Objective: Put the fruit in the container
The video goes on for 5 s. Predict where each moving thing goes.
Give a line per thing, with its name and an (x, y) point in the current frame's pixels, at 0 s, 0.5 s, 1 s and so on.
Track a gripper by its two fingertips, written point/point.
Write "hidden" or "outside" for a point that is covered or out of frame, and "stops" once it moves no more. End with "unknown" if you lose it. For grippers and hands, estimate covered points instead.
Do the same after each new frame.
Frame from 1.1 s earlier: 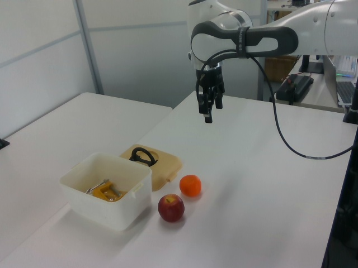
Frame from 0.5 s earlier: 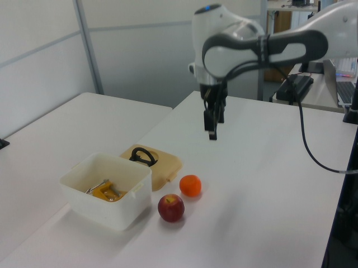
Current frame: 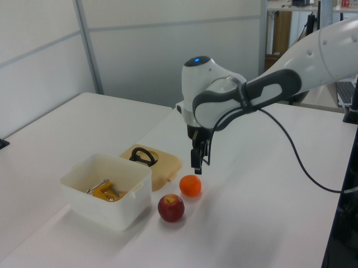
orange: (190, 186) (190, 186) (189, 184) (181, 173) (162, 153) (137, 160) (131, 189) (131, 195) stops
gripper: (204, 156)/(199, 173) (196, 172)/(190, 189) (194, 177)/(190, 194) (189, 166)/(185, 181) (170, 143)/(161, 156) (142, 155)/(130, 168) (141, 152)/(126, 169) (172, 163)/(160, 182) (185, 187)/(176, 208) (182, 196)/(174, 217) (178, 198)/(172, 216)

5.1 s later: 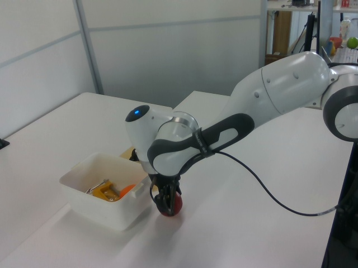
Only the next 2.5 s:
red apple: (169, 203) (158, 170) (131, 156) (135, 177) stops
gripper: (178, 196)/(172, 215) (168, 164)/(159, 180) (143, 153)/(129, 167) (150, 156)/(136, 173) (189, 133)/(177, 149) (197, 131)/(185, 147)

